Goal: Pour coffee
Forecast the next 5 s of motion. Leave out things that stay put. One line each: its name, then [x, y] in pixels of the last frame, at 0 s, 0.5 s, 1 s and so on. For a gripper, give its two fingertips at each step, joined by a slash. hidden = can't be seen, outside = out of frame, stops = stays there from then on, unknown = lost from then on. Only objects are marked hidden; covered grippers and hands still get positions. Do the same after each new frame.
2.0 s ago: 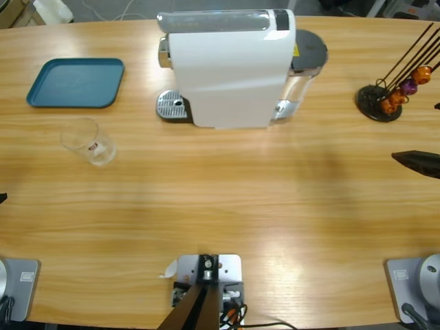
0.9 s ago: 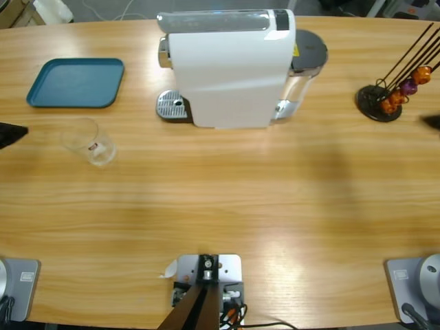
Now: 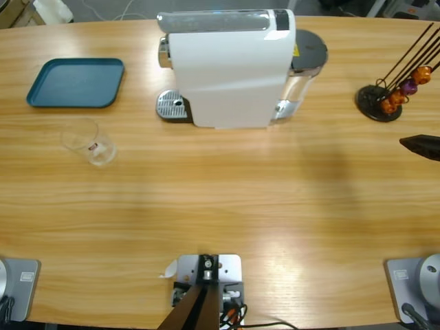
silver coffee machine lid: [213, 21] [213, 21] [213, 21] [213, 21] [213, 21] [213, 21] [213, 21] [213, 21] [214, 21] [215, 20] [225, 17]
robot's left gripper: outside [135, 19]/outside [145, 14]/[149, 11] [147, 15]/[147, 15] outside outside [130, 18]/outside [149, 16]/[149, 16] [151, 16]/[151, 16] [156, 8]/[156, 8] outside

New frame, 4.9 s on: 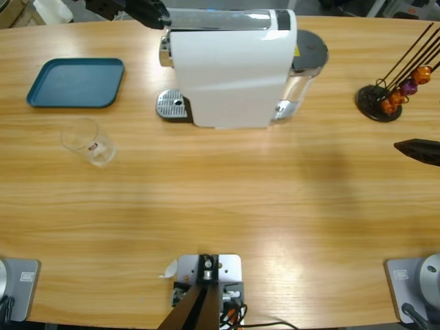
silver coffee machine lid: [215, 19] [265, 7] stops
orange coffee capsule: [421, 75] [421, 75] [421, 75] [421, 75] [421, 75] [421, 74] [420, 73] [420, 73] [428, 66] hidden hidden
robot's left gripper: [156, 3]/[156, 3] outside [60, 17]/[100, 56] [21, 50]/[58, 90] [22, 50]/[59, 90] [22, 50]/[59, 90] [22, 50]/[59, 90] [25, 53]/[62, 92] [26, 54]/[62, 93] [32, 59]/[68, 98] [40, 64]/[77, 103]
robot's right gripper: [418, 143]/outside [418, 143]/outside outside [422, 79]/outside [421, 78]/outside [426, 79]/[438, 80] [430, 79]/[431, 79] [431, 79]/[431, 79] [438, 74]/[438, 74] outside outside

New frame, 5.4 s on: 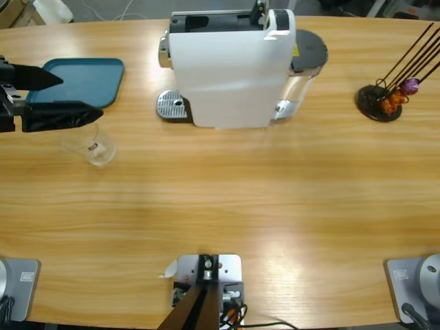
silver coffee machine lid: [265, 7] [265, 7] [265, 7] [265, 7] [265, 7] [265, 7] [265, 7] [265, 7] [265, 7] [263, 7] [252, 8]
robot's left gripper: [40, 76]/[76, 110] [23, 77]/[57, 110] [24, 78]/[59, 111] [26, 81]/[61, 114] [28, 86]/[62, 118] [28, 86]/[62, 119] [28, 86]/[62, 119] [29, 87]/[63, 121] [29, 90]/[61, 126] [22, 91]/[53, 129] [23, 100]/[54, 138]
robot's right gripper: outside outside [213, 3]/[213, 3] [214, 9]/[214, 9] [207, 9]/[207, 9] [196, 41]/outside [207, 12]/[209, 8] [298, 45]/[298, 45] outside outside outside

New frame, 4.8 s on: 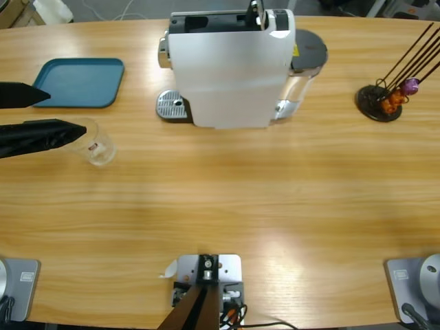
silver coffee machine lid: [259, 7] [242, 9] [224, 12] [212, 15] [213, 22] stops
clear glass cup: [89, 142] [89, 142] [89, 142] [89, 142] [89, 142] [89, 142] [89, 142] [89, 142] [89, 142] [98, 131] [121, 103]
robot's left gripper: [22, 93]/[53, 130] [24, 106]/[54, 144] [26, 110]/[56, 148] [27, 114]/[58, 153] [23, 115]/[53, 153] [15, 100]/[49, 136] outside/[26, 144] [25, 149]/[65, 162] [60, 132]/[95, 142] [80, 138]/[80, 138] [92, 92]/[92, 92]
robot's right gripper: outside outside outside [194, 3]/[194, 3] [190, 21]/[190, 21] outside [348, 55]/[407, 31] [357, 139]/[406, 109] [353, 146]/[402, 115] [345, 148]/[393, 117] [338, 147]/[385, 119]

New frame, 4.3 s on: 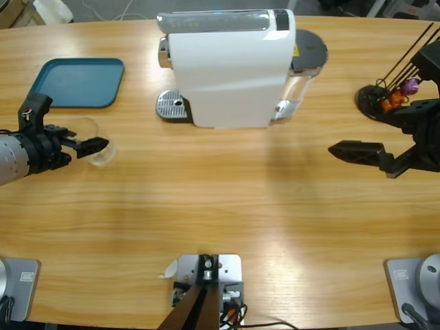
clear glass cup: [89, 142] [112, 114] [135, 87] [153, 82] [164, 90] stops
robot's left gripper: [80, 139]/[85, 140] [92, 136]/[92, 136] [120, 69]/[120, 69] [153, 82]/[153, 82] [162, 82]/[162, 82] [159, 75]/[167, 88] [157, 74]/[166, 88] [158, 75]/[169, 89] [154, 71]/[172, 95] [149, 78]/[163, 108] [79, 91]/[108, 113]
robot's right gripper: [347, 147]/[395, 116] [342, 148]/[389, 118] [338, 151]/[384, 123] [325, 147]/[372, 121] [324, 149]/[369, 123] [324, 149]/[369, 123] [324, 149]/[369, 123] [323, 151]/[368, 124] [322, 151]/[367, 124] [320, 150]/[365, 123] [364, 53]/[364, 53]

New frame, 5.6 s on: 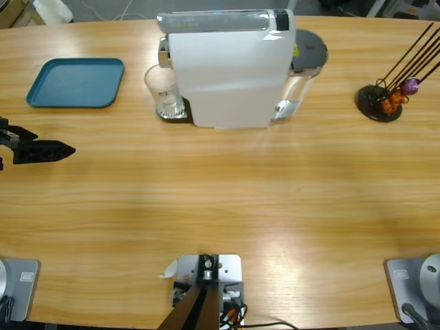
robot's left gripper: [20, 135]/[55, 151] [33, 140]/[69, 154] [35, 141]/[72, 154] [36, 141]/[72, 155] [37, 142]/[73, 155] [37, 143]/[73, 156] [38, 144]/[74, 157] [38, 145]/[74, 158] [29, 142]/[64, 157] [31, 144]/[65, 161] [30, 146]/[57, 179]
robot's right gripper: outside outside outside outside [287, 1]/[287, 1] outside [290, 4]/[290, 4] outside outside [306, 130]/[345, 96] [321, 141]/[357, 105]

